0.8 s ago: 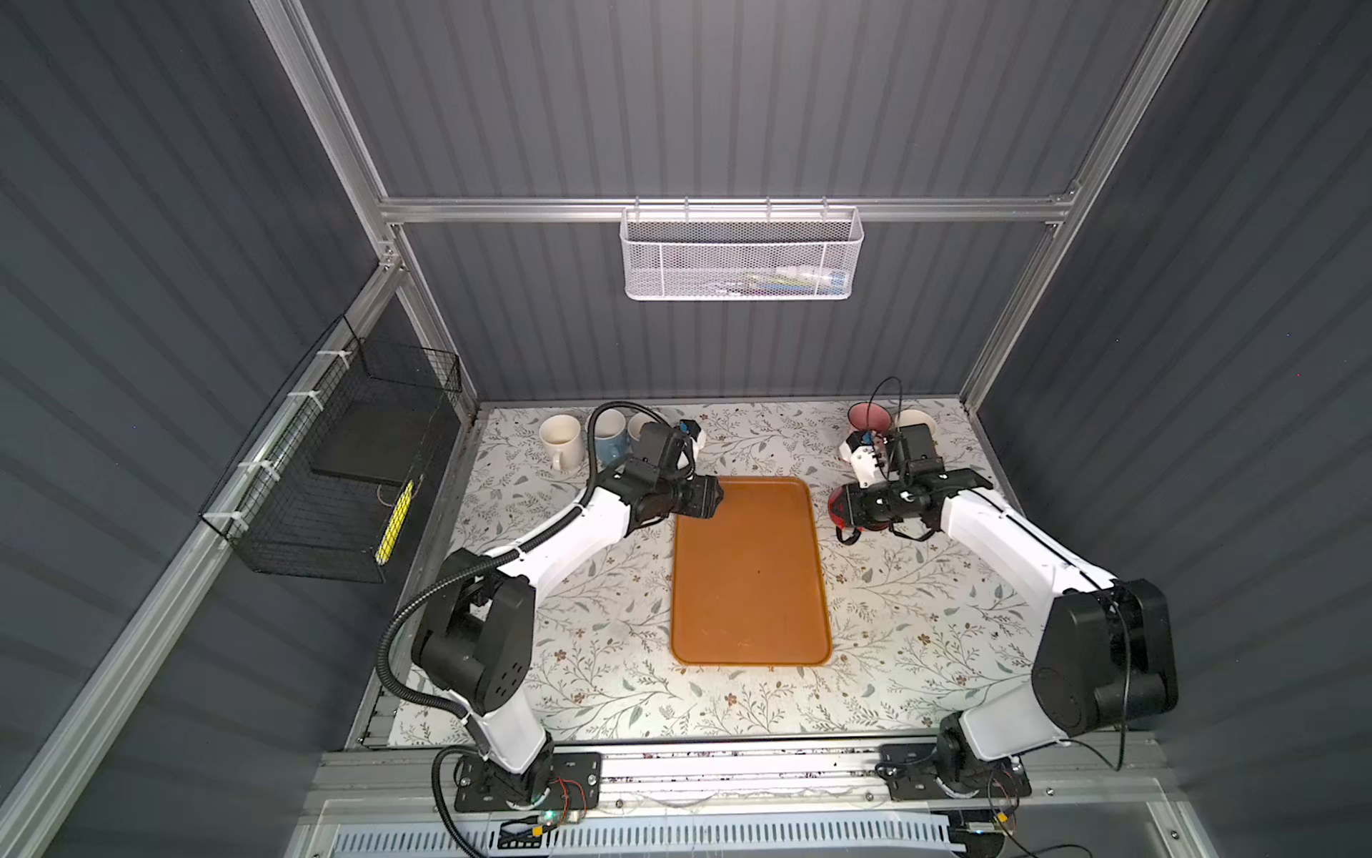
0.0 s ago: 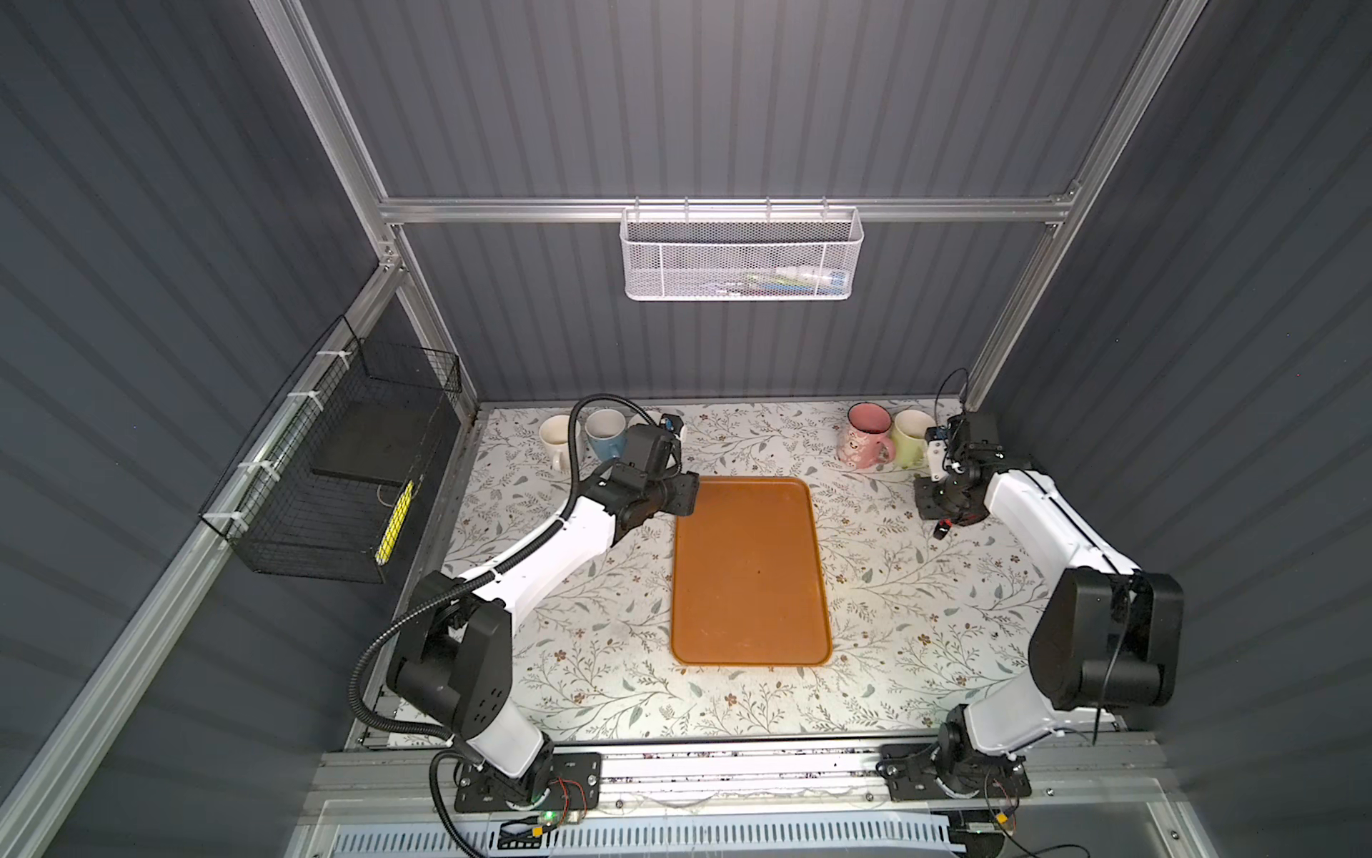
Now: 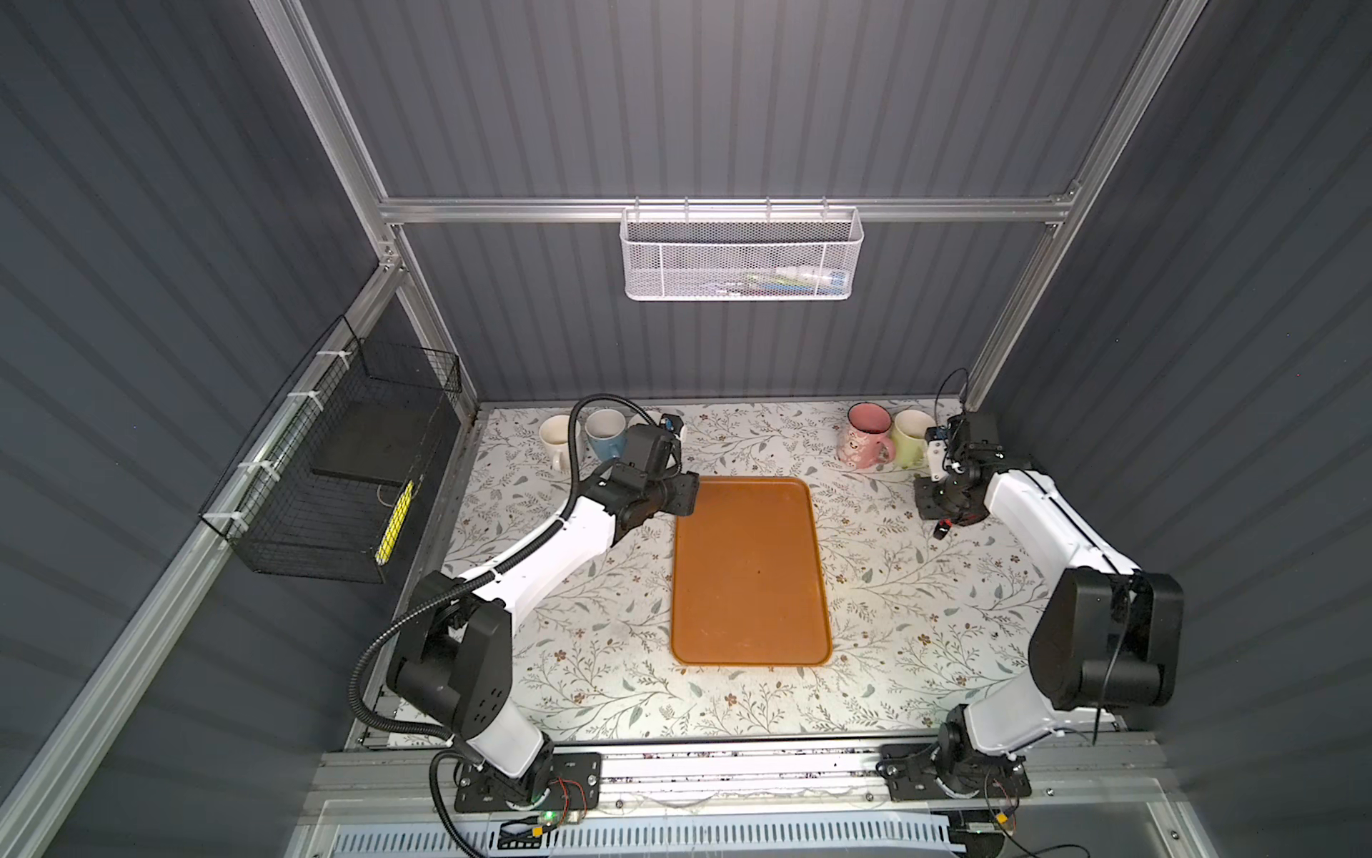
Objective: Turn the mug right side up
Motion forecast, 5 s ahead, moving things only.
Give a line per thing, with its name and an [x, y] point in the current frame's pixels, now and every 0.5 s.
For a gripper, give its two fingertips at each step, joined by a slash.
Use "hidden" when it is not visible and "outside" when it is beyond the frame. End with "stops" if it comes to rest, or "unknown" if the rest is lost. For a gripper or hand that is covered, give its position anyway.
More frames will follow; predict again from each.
red mug: [956, 508] [959, 482] [962, 461] [962, 456] [955, 452] stops
robot's left gripper: [667, 479]/[697, 486] [658, 479]/[689, 486] [651, 484]/[681, 491] [647, 480]/[678, 487] [643, 482]/[674, 488] [642, 480]/[673, 486] [629, 471]/[663, 477] [550, 492]/[604, 488] [518, 544]/[570, 535] [502, 535]/[553, 519] [520, 532]/[570, 522]
robot's right gripper: [929, 504]/[932, 504] [944, 484]/[947, 484] [935, 463]/[937, 462] [938, 458]/[941, 458] [931, 450]/[939, 449] [930, 448]/[942, 446] [947, 412]/[968, 408] [921, 427]/[956, 423] [901, 483]/[950, 487] [889, 512]/[938, 519] [888, 506]/[939, 509]

